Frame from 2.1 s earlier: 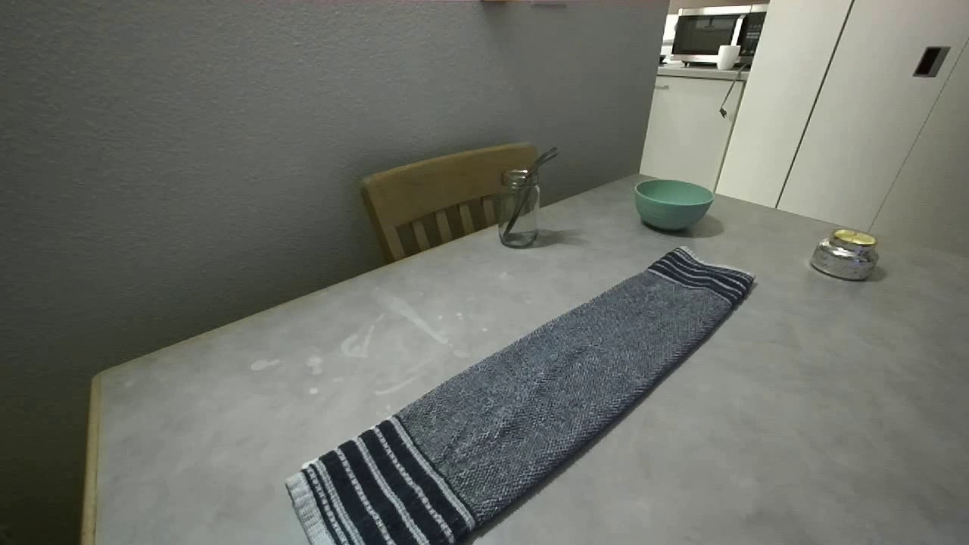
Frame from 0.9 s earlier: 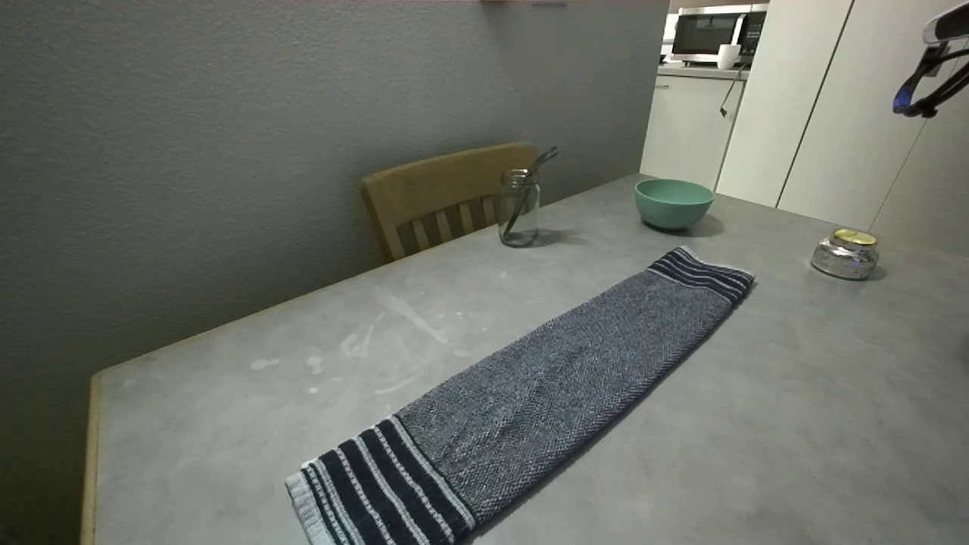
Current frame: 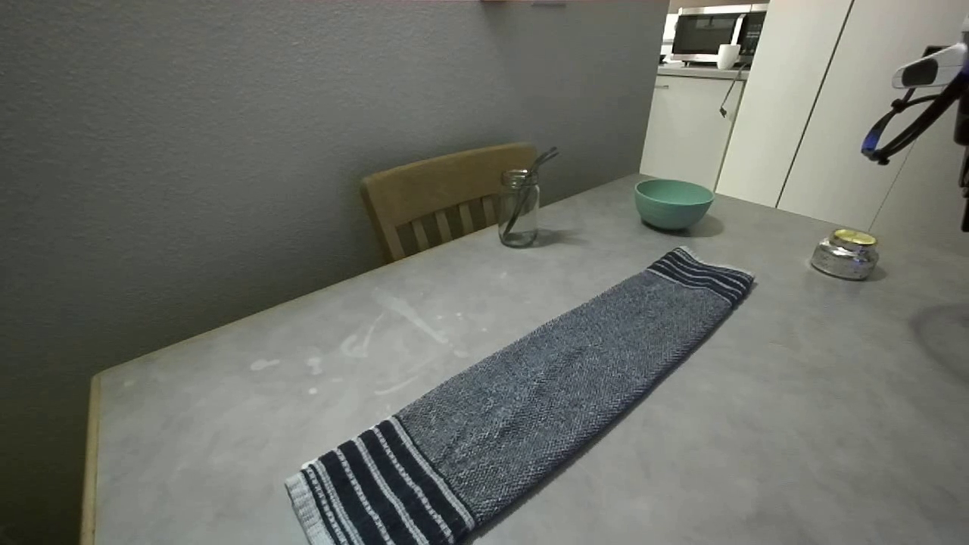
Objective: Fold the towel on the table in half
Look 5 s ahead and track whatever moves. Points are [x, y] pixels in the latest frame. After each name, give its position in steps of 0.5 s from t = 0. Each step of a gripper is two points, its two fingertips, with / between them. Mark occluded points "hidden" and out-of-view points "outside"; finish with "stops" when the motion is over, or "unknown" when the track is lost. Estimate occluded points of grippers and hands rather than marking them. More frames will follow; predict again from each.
gripper: outside outside outside outside [939, 233]/outside [909, 233]/[941, 258] [834, 233]/[839, 249] [803, 229]/[805, 245] [777, 246]/[769, 258] [747, 256]/[733, 271] [743, 268]/[727, 283]

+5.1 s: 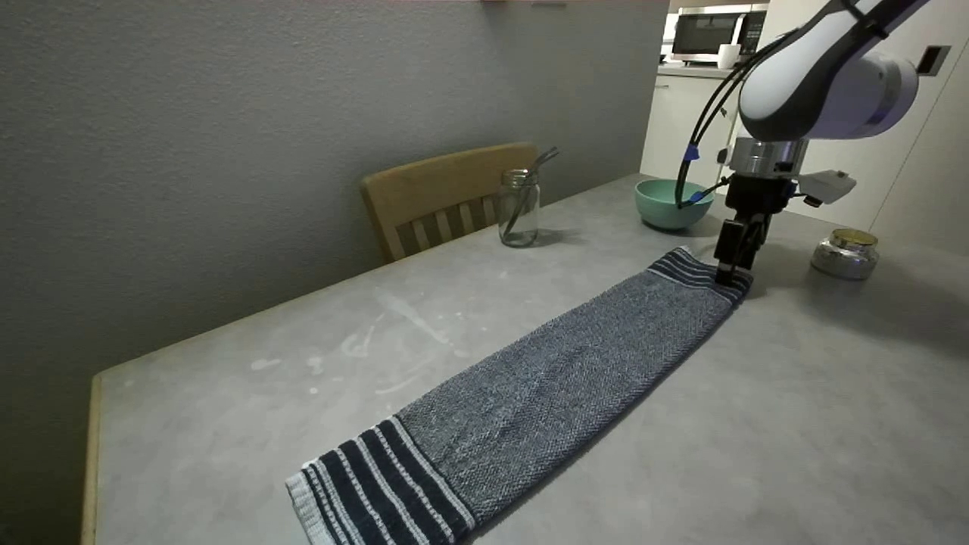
blue-gray striped towel: [530, 397] [530, 397] [530, 397] [531, 396] [544, 391] [554, 385] [565, 380] [567, 378] [552, 381] [534, 392] [523, 403]
gripper: [741, 271]/[724, 284] [734, 264]/[716, 275] [711, 266]/[695, 278] [704, 269]/[696, 274] [712, 270]/[710, 271] [744, 239]/[742, 239] [740, 220]/[738, 221] [704, 237]/[702, 240] [646, 248]/[644, 251] [582, 280]/[579, 282] [525, 312]/[522, 315]

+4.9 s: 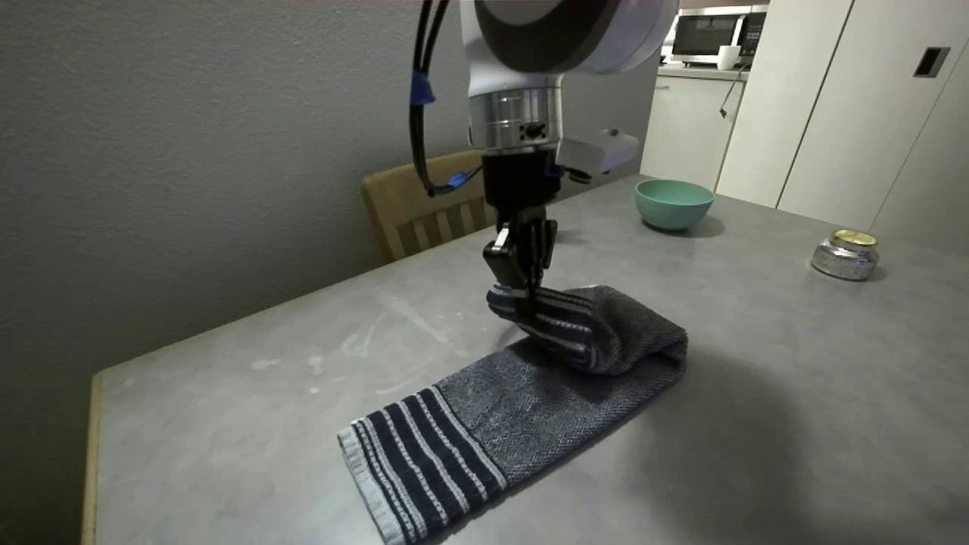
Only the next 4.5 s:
blue-gray striped towel: [524, 403] [519, 406] [517, 408] [509, 411] [495, 415] [483, 419] [484, 419] [487, 423] stops
gripper: [529, 309]/[526, 312] [508, 318]/[504, 321] [510, 330]/[507, 334] [497, 350]/[495, 354] [469, 363]/[466, 367] [479, 340]/[474, 345] [488, 344]/[487, 345] [523, 373]/[519, 374] [519, 392]/[515, 396] [532, 320]/[525, 331]

